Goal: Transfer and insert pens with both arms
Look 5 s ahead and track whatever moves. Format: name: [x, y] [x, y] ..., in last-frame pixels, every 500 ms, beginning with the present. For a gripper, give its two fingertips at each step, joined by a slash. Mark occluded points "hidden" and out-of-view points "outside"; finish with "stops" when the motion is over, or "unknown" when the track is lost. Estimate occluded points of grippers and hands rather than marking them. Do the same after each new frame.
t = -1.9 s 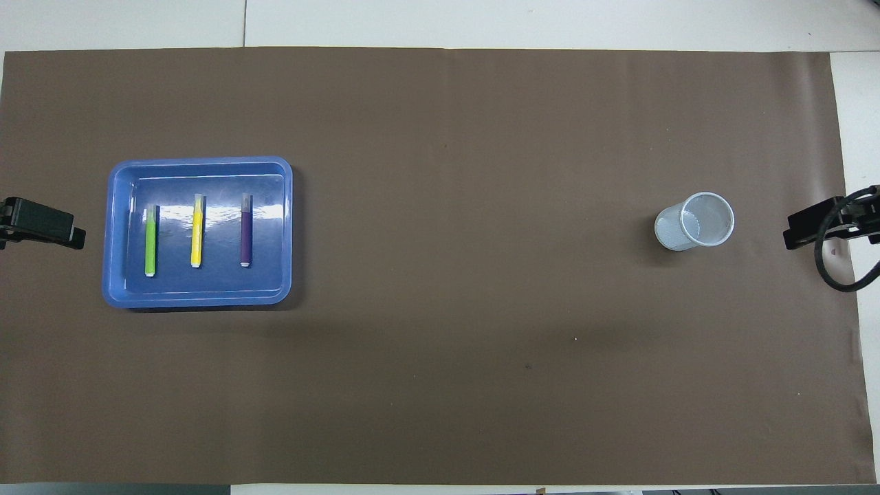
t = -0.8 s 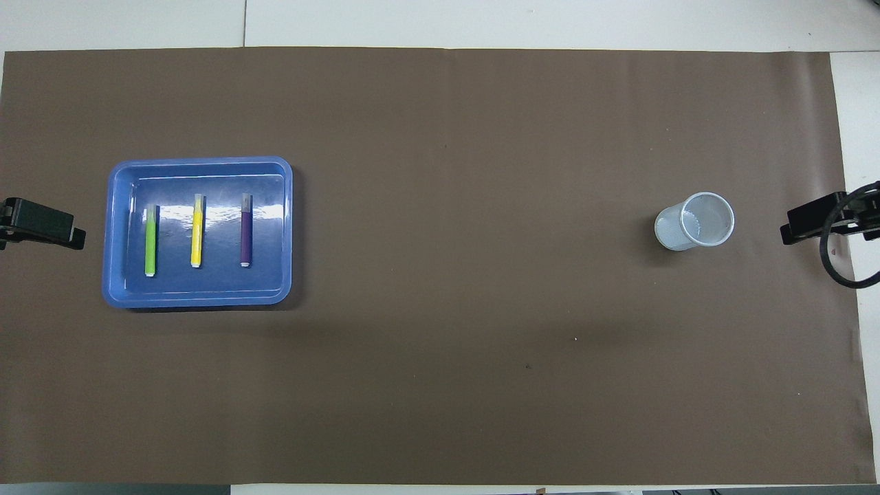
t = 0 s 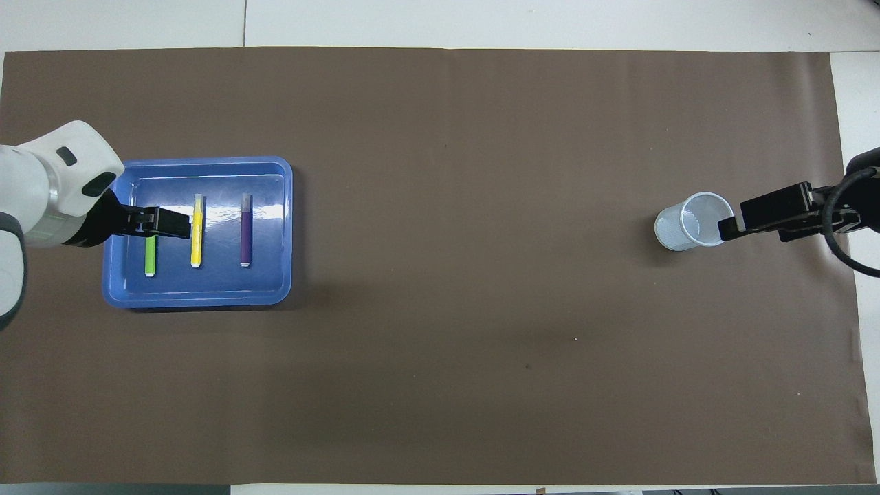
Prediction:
purple pen: [246, 230] [246, 230] [246, 230] [246, 230] [242, 230] [246, 224] [355, 211] [454, 204] [485, 210] [496, 209] [497, 209]
robot's left gripper: [182, 229]/[121, 227] [253, 216]/[203, 216] [271, 217]/[228, 216] [257, 218]/[241, 218] [246, 216]/[237, 216] [245, 203]/[236, 207] [345, 186]/[339, 195] [436, 189]/[433, 200] [472, 199]/[470, 210] [478, 196]/[476, 207] [479, 197]/[477, 208]
robot's right gripper: [779, 233]/[724, 231] [771, 230]/[716, 228] [742, 228]/[694, 223] [721, 234]/[677, 225] [695, 241]/[660, 222] [675, 259]/[644, 237] [602, 251]/[583, 220] [542, 247]/[518, 214] [537, 228]/[517, 200] [533, 227]/[515, 207] [525, 222]/[516, 212]

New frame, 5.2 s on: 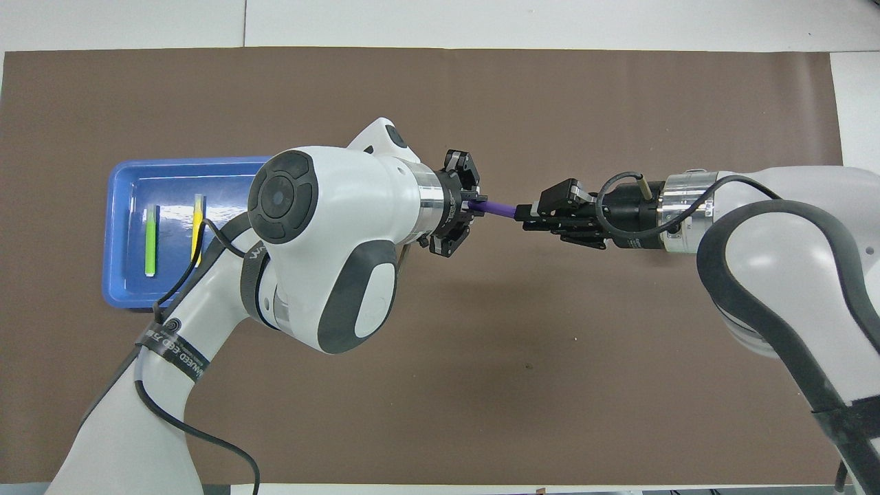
purple pen: [498, 209] [500, 205] [529, 196] [644, 204] [729, 216] [727, 222] [710, 235] [709, 235] [710, 235] [710, 235] hidden
yellow pen: [197, 231] [197, 231] [197, 231] hidden hidden [197, 231] [198, 231] [199, 228] [242, 223] [321, 203] [429, 191]
robot's left gripper: [479, 197]/[477, 208] [482, 193]/[476, 217] [465, 171]/[439, 225] [373, 174]/[329, 203] [263, 191]/[213, 194] [217, 212]/[172, 206] [214, 220]/[192, 217] [204, 215]/[196, 216] [233, 203]/[225, 208] [332, 182]/[327, 191] [417, 179]/[416, 189]
robot's right gripper: [524, 222]/[517, 213] [523, 220]/[517, 214] [546, 205]/[538, 201] [719, 208]/[708, 211] [768, 213]/[757, 219] [757, 224]/[747, 230] [764, 216]/[729, 237] [756, 201]/[707, 233] [675, 222]/[630, 227] [615, 223]/[582, 197] [558, 221]/[530, 189]

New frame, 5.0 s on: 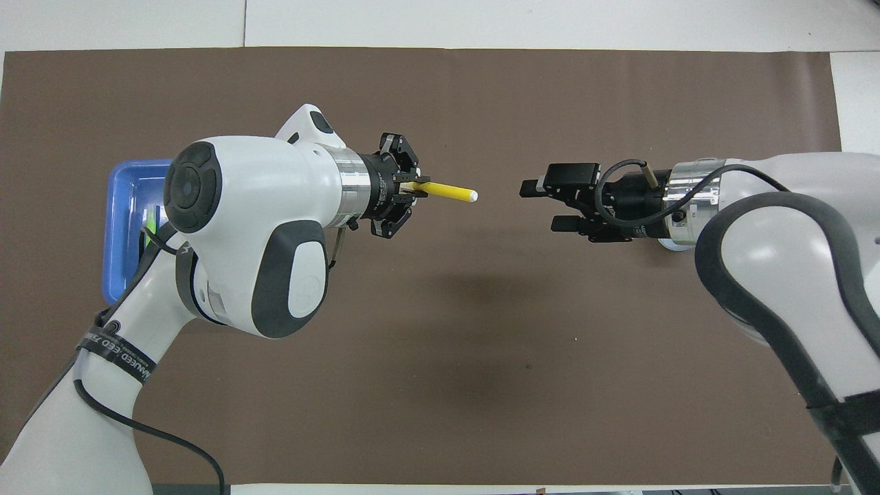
purple pen: hidden hidden hidden hidden hidden [710, 235] [710, 235] [710, 235] [710, 235] [703, 235] [691, 232]
yellow pen: [439, 190] [467, 196] [490, 202] [491, 199] [494, 199] [550, 201] [718, 204] [727, 205] [723, 218] [689, 227] [688, 223]
robot's left gripper: [421, 178]/[420, 189] [464, 188]/[464, 199] [469, 192]/[469, 203] [470, 189]/[469, 200] [470, 186]/[470, 203] [433, 166]/[413, 221] [339, 172]/[297, 203] [232, 201]/[185, 210] [184, 220]/[135, 220] [176, 232]/[144, 233] [166, 236]/[158, 237]
robot's right gripper: [553, 222]/[525, 190] [537, 219]/[513, 188] [527, 213]/[509, 190] [517, 208]/[509, 198] [516, 205]/[511, 199] [618, 198]/[609, 196] [751, 190]/[742, 196] [753, 194]/[744, 201] [750, 209]/[741, 215] [768, 186]/[727, 218] [663, 194]/[618, 204]

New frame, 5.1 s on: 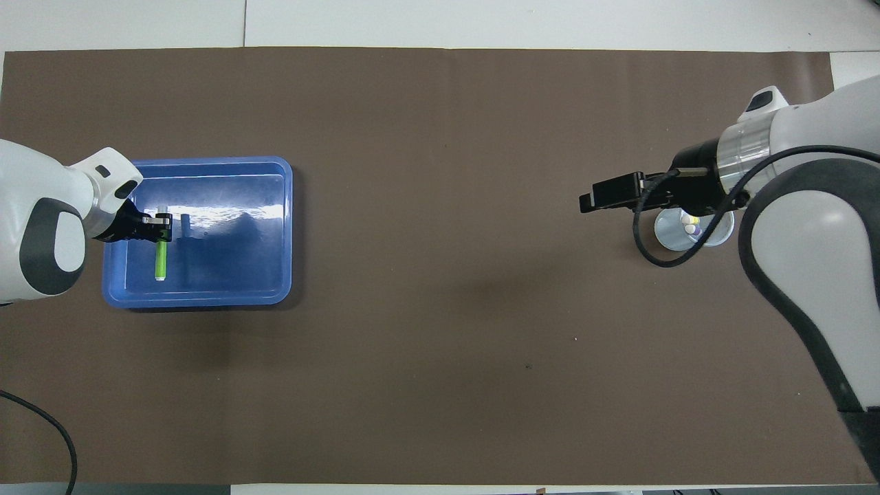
green pen: [161, 243] [192, 227] [306, 205] [418, 187] [452, 192] [472, 205] [474, 205] [475, 205] [548, 209] [654, 211] [710, 196]
robot's left gripper: [166, 235]/[157, 235] [233, 198]/[225, 204] [349, 187]/[345, 197] [407, 178]/[406, 188] [446, 186]/[445, 197] [458, 194]/[457, 205] [458, 192]/[458, 203] [460, 191]/[458, 208] [426, 173]/[403, 225] [322, 189]/[282, 220] [216, 219]/[169, 231]
robot's right gripper: [634, 204]/[587, 204] [560, 210]/[521, 178] [521, 209]/[488, 170] [512, 219]/[484, 187] [504, 220]/[477, 187] [496, 215]/[476, 191] [492, 209]/[484, 199] [488, 208]/[483, 200] [558, 208]/[550, 204] [708, 201]/[699, 206] [737, 175]/[728, 184]

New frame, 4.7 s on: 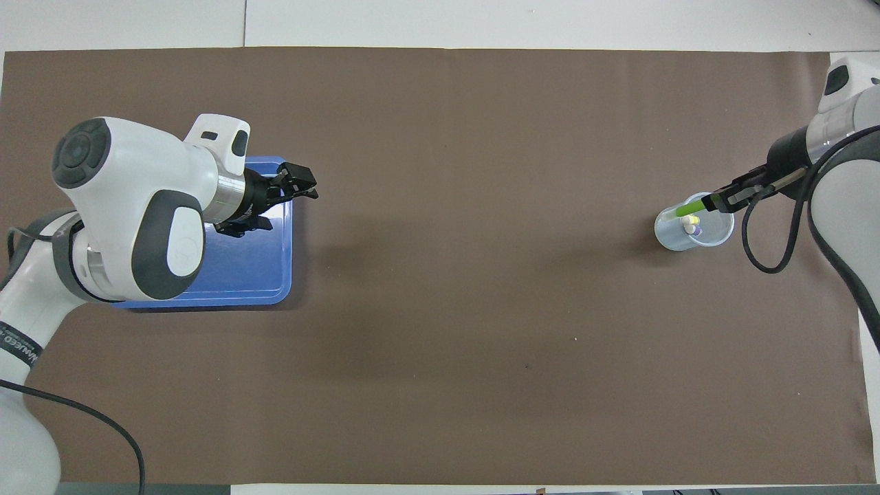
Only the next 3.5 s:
green pen: [694, 208] [719, 191] [722, 212] [694, 223] stops
robot's left gripper: [282, 202]/[239, 225] [175, 230]/[126, 235] [105, 217]/[43, 216] [62, 218]/outside [80, 213]/[6, 216] [91, 214]/[19, 217] stops
robot's right gripper: [730, 185]/[720, 192] [742, 181]/[734, 190] [745, 202]/[738, 210] [753, 196]/[730, 220] [802, 169]/[751, 210] [851, 194]/[781, 230] [875, 206]/[800, 234] [875, 211]/[797, 233]

